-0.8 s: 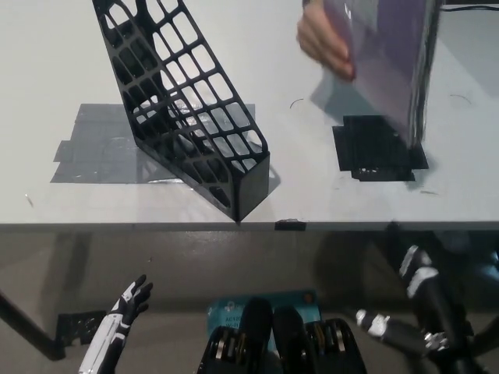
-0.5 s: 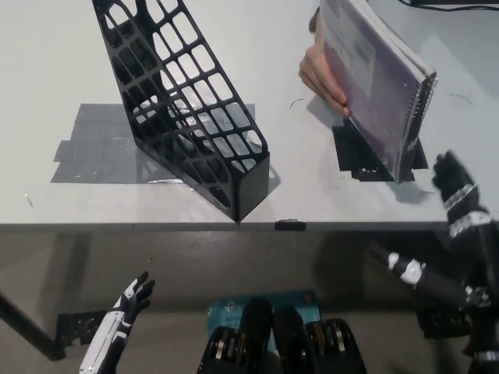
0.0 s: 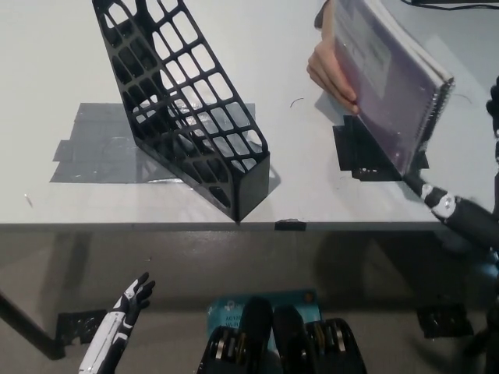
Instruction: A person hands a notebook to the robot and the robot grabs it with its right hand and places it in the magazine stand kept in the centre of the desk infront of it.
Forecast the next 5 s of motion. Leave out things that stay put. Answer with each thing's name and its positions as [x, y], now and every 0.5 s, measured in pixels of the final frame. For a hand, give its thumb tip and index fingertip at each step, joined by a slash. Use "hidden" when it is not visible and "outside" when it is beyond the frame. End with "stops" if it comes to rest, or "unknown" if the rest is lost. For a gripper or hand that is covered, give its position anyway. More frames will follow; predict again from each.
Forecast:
purple spiral notebook: [388, 74] [399, 78] [394, 73] [378, 73] [360, 78] [343, 86] [363, 50] [358, 17] [295, 23] [252, 35] [258, 21]
left robot hand: [137, 280]/[148, 273] [138, 277]/[149, 269] [140, 273]/[150, 265] [140, 268]/[150, 260] [140, 264]/[150, 256] [140, 261]/[150, 253] [140, 259]/[150, 251] [140, 258]/[150, 250] [140, 256]/[150, 248] [141, 253]/[151, 246] [143, 252]/[153, 245]
right robot hand: [405, 176]/[497, 78] [376, 119]/[464, 22] [357, 83]/[440, 0] [345, 78]/[410, 6] [331, 87]/[388, 40] [334, 83]/[396, 53] [395, 31]/[454, 20] [416, 0]/[471, 0] [345, 0]/[400, 0] [289, 0]/[347, 0] [305, 0]/[360, 0]
human hand: [364, 76]/[358, 111] [371, 73]/[367, 108] [361, 65]/[354, 97] [344, 61]/[335, 93] [335, 58]/[328, 97] [338, 50]/[324, 84] outside outside outside outside outside

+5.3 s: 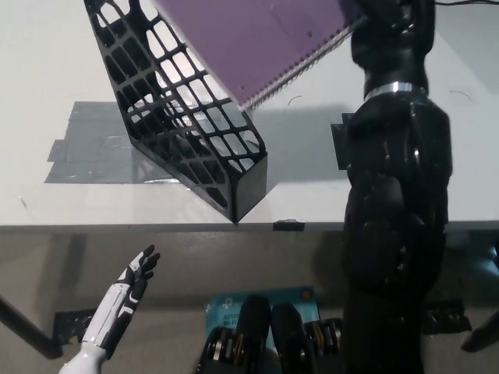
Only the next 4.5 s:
purple spiral notebook: [270, 3] [280, 0] [246, 6] [230, 15] [237, 31] [240, 56] [207, 83] [172, 101] stops
left robot hand: [143, 252]/[154, 245] [144, 252]/[154, 245] [145, 248]/[155, 240] [145, 246]/[155, 239] [145, 242]/[155, 235] [145, 237]/[155, 230] [145, 234]/[155, 227] [146, 235]/[157, 228] [145, 244]/[156, 237] [146, 262]/[157, 255]
right robot hand: [331, 0]/[382, 0] [343, 0]/[395, 0] [303, 0]/[352, 0] [277, 0]/[329, 0] [269, 1]/[322, 0] [252, 17]/[308, 12] [207, 49]/[269, 17] [181, 53]/[259, 0] [248, 58]/[346, 0] [336, 177]/[416, 76]

